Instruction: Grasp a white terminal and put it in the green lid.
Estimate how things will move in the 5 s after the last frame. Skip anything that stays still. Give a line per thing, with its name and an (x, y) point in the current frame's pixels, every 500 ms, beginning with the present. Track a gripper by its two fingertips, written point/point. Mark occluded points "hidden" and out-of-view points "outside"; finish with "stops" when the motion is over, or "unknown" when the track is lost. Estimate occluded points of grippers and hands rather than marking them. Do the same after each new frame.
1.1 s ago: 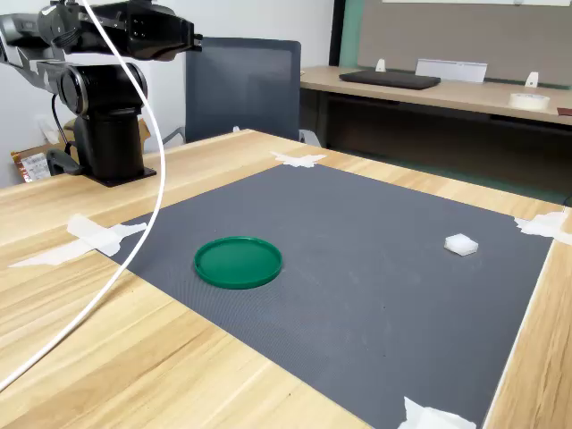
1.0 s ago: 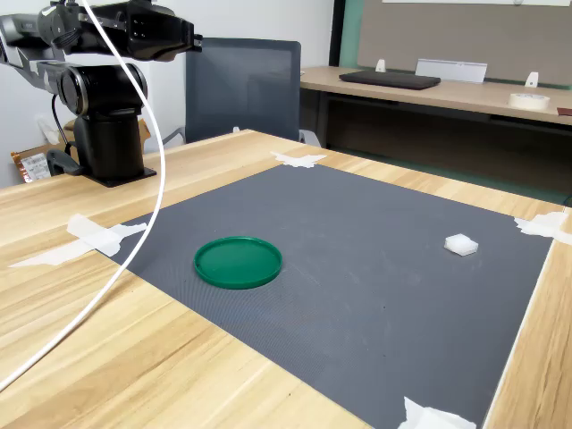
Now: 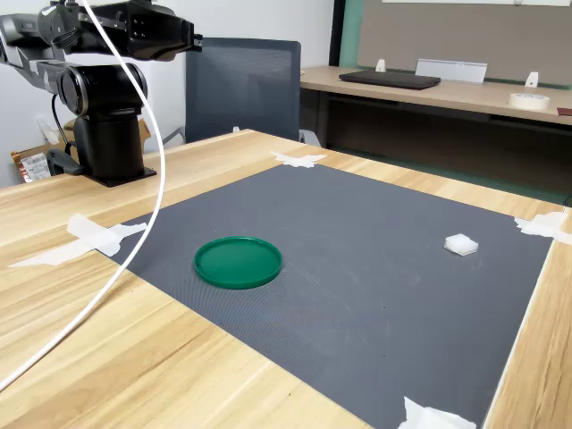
white terminal: (461, 244) (461, 244) (461, 244) (461, 244) (461, 244) (461, 244) (461, 244) (461, 244) (461, 244) (461, 244) (470, 220)
black robot gripper: (194, 37)/(191, 38) (209, 99)/(207, 100) (241, 98)/(239, 100) (300, 86)/(300, 87) (367, 87)/(376, 88) (401, 109)/(430, 113) (431, 124)/(483, 134) (431, 176)/(479, 191) (435, 211)/(480, 231) (439, 234)/(483, 257) (459, 215)/(485, 228)

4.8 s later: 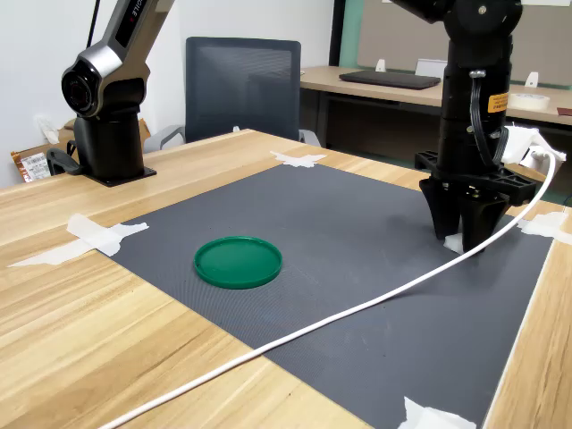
white terminal: (460, 243) (491, 175) (439, 124) (324, 154) (255, 185) (236, 207) (231, 231) (233, 249) stops
black robot gripper: (447, 237)/(473, 251) (485, 171)/(511, 181) (440, 123)/(458, 128) (326, 154)/(335, 161) (258, 186)/(261, 194) (238, 208)/(240, 216) (234, 231)/(236, 240) (236, 248)/(238, 258) (239, 216)/(244, 229) (254, 104)/(259, 112) (267, 0)/(273, 3)

